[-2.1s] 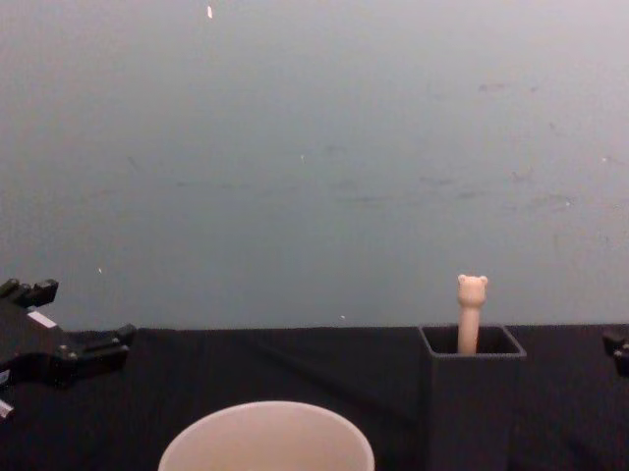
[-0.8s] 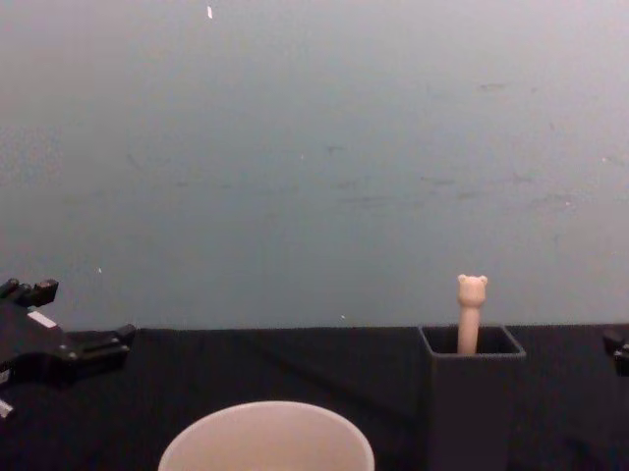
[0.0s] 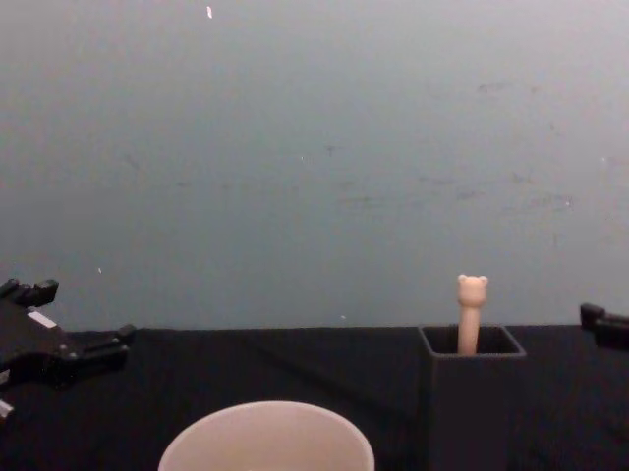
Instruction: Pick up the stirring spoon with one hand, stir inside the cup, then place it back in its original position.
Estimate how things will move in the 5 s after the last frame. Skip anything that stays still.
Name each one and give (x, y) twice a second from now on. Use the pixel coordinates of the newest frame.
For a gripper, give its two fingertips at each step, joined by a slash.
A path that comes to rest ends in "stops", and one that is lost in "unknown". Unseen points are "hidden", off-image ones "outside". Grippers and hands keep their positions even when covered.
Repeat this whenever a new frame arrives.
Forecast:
metal spoon with pink bear handle: (464, 387) (464, 387) (464, 387) (464, 387) (464, 387) (465, 387) (468, 387) (471, 387) (479, 386) (478, 384) (474, 366)
robot's right gripper: (591, 315)/outside (538, 295)/(605, 274) (484, 317)/(548, 292) (452, 312)/(516, 288) (436, 313)/(499, 291) (431, 314)/(493, 293) (434, 313)/(490, 294) (449, 308)/(477, 299) (458, 305)/(472, 301) (458, 305)/(472, 301) (451, 288)/(465, 283)

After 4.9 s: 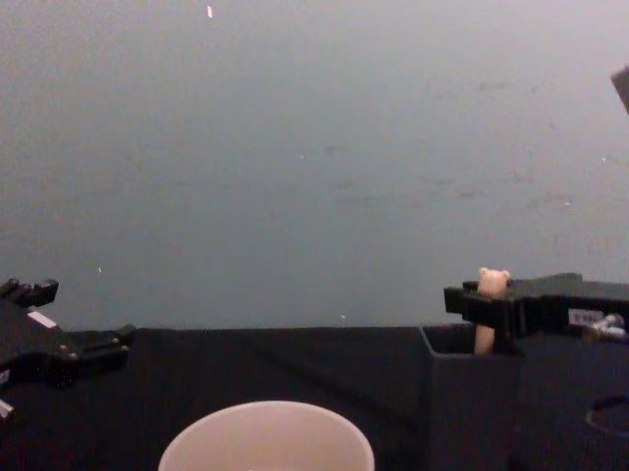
metal spoon with pink bear handle: (476, 379) (468, 313) (466, 248) (457, 195) (405, 205) (328, 248) (288, 307) (286, 357) (285, 384) (281, 391) (279, 397)
robot's right gripper: (455, 298)/(469, 293) (441, 232)/(455, 227) (437, 161)/(452, 157) (435, 100)/(450, 97) (376, 115)/(390, 112) (290, 154)/(305, 150) (244, 210)/(260, 203) (241, 273)/(256, 264) (238, 293)/(253, 284) (234, 303)/(249, 294) (228, 315)/(244, 305)

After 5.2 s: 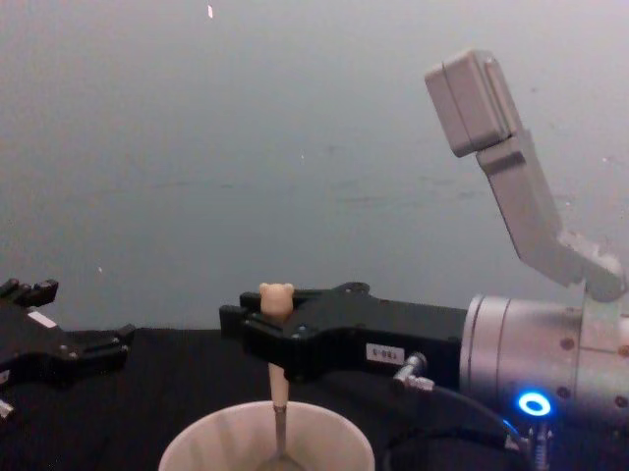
metal spoon with pink bear handle: (280, 400) (296, 404) (283, 424) (242, 426) (244, 408) (274, 400) (275, 415) (262, 429) (246, 417) (253, 401) (282, 395)
robot's right gripper: (230, 316)/(245, 307) (250, 314)/(265, 304) (231, 338)/(247, 327) (185, 342)/(202, 330) (184, 326)/(200, 316) (226, 315)/(241, 305) (246, 326)/(261, 316) (209, 343)/(225, 331) (182, 326)/(198, 315) (203, 319)/(219, 309) (238, 315)/(253, 306)

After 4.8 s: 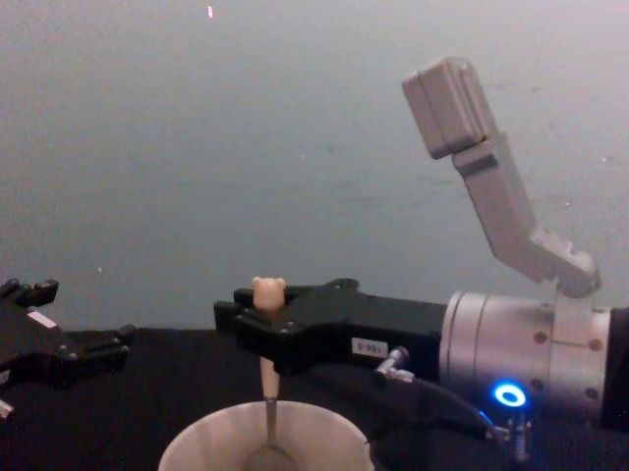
metal spoon with pink bear handle: (270, 392) (300, 401) (271, 405) (242, 408) (236, 403) (260, 394) (275, 380) (292, 316) (325, 214) (399, 181) (449, 201)
robot's right gripper: (225, 312)/(240, 303) (252, 320)/(267, 310) (225, 340)/(241, 329) (183, 335)/(199, 324) (180, 320)/(196, 310) (215, 314)/(230, 305) (225, 312)/(240, 303) (235, 221)/(251, 214) (265, 112)/(280, 107) (359, 82)/(373, 78) (414, 115)/(428, 110)

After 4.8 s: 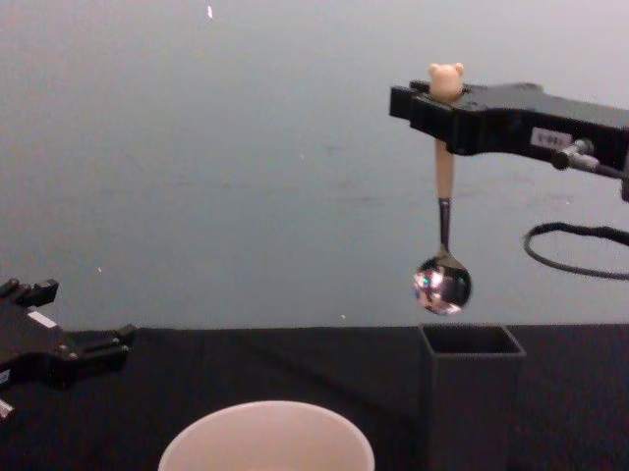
metal spoon with pink bear handle: (444, 190) (457, 218) (455, 260) (454, 302) (452, 343) (455, 359) (458, 373) (457, 383) (465, 383) (473, 383) (477, 383)
robot's right gripper: (399, 99)/(413, 95) (420, 130)/(434, 126) (423, 161)/(437, 156) (414, 219)/(428, 214) (417, 260)/(431, 255) (422, 277)/(436, 272) (426, 293)/(440, 288) (423, 294)/(440, 287) (405, 298)/(451, 280) (398, 302)/(461, 277) (437, 190)/(502, 174)

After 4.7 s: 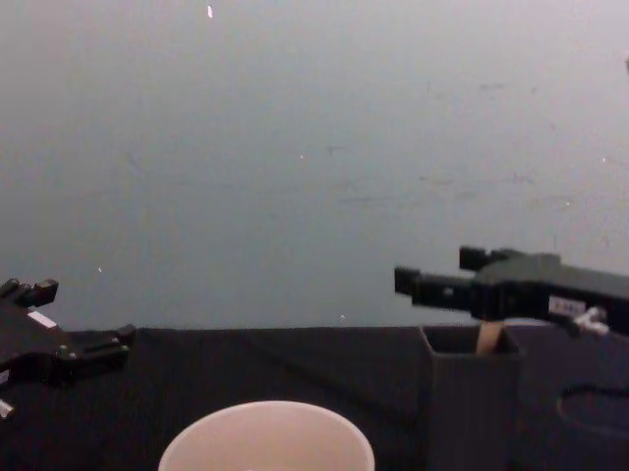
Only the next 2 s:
robot's right gripper: (403, 281)/(466, 259) (479, 164)/(548, 150) (537, 265)/(613, 249) (526, 319)/(600, 301) (526, 316)/(600, 297)

